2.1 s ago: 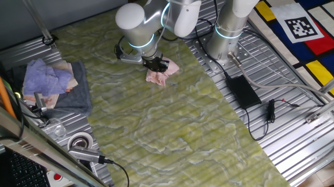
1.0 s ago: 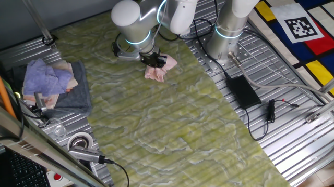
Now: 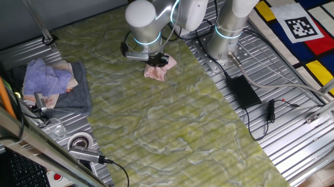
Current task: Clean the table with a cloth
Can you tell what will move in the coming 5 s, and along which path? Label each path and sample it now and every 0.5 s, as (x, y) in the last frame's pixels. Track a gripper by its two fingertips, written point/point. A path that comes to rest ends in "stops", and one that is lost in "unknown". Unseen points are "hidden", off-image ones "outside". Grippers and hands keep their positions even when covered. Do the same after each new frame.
pink cloth: (159, 67) (158, 68) (156, 71) (153, 78) (150, 85) (149, 88) stops
gripper: (159, 68)/(158, 68) (159, 69)/(158, 69) (154, 73)/(153, 73) (150, 79)/(149, 79) (148, 88)/(146, 88) (148, 91)/(146, 90) stops

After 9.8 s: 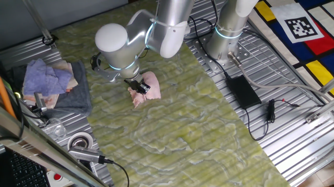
pink cloth: (146, 90) (137, 90) (130, 90) (128, 86) (125, 83) (124, 79) (128, 72) (133, 66) (137, 60) (143, 57) (149, 57)
gripper: (142, 93)/(141, 92) (135, 92)/(134, 91) (127, 93)/(126, 92) (122, 94)/(121, 93) (119, 88)/(118, 88) (121, 83)/(119, 83) (125, 77)/(124, 77) (129, 70)/(128, 70) (134, 63)/(133, 63) (140, 59)/(139, 59) (148, 59)/(147, 58)

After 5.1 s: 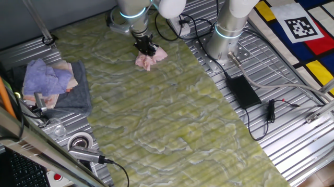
pink cloth: (150, 57) (152, 58) (155, 59) (155, 60) (154, 62) (147, 63) (140, 65) (135, 65) (134, 65) (135, 65) (133, 61)
gripper: (151, 59)/(150, 59) (155, 60)/(154, 59) (156, 61)/(155, 61) (156, 64)/(155, 63) (152, 66)/(151, 66) (147, 67)/(145, 67) (137, 68)/(136, 68) (131, 68)/(130, 68) (131, 68)/(130, 67) (131, 68)/(130, 67) (130, 64)/(129, 63)

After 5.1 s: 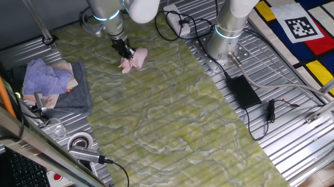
pink cloth: (133, 60) (134, 57) (135, 52) (136, 49) (137, 45) (138, 42) (139, 41) (139, 39) (139, 39) (137, 40) (134, 41)
gripper: (130, 62)/(129, 62) (131, 58)/(130, 57) (132, 53)/(131, 52) (133, 48)/(132, 48) (134, 46)/(133, 45) (135, 44)/(134, 43) (136, 41)/(135, 41) (137, 41)/(135, 41) (136, 42)/(135, 42) (135, 43)/(134, 43) (131, 44)/(130, 44)

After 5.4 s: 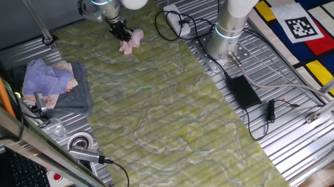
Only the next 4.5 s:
pink cloth: (131, 41) (126, 44) (120, 47) (115, 50) (112, 53) (109, 57) (108, 62) (108, 68) (112, 72) (119, 72)
gripper: (128, 45)/(127, 44) (123, 46)/(122, 46) (117, 49)/(116, 49) (112, 53)/(111, 53) (108, 58)/(107, 58) (106, 62)/(105, 61) (104, 66)/(103, 66) (105, 72)/(104, 72) (109, 78)/(108, 78) (116, 77)/(115, 76)

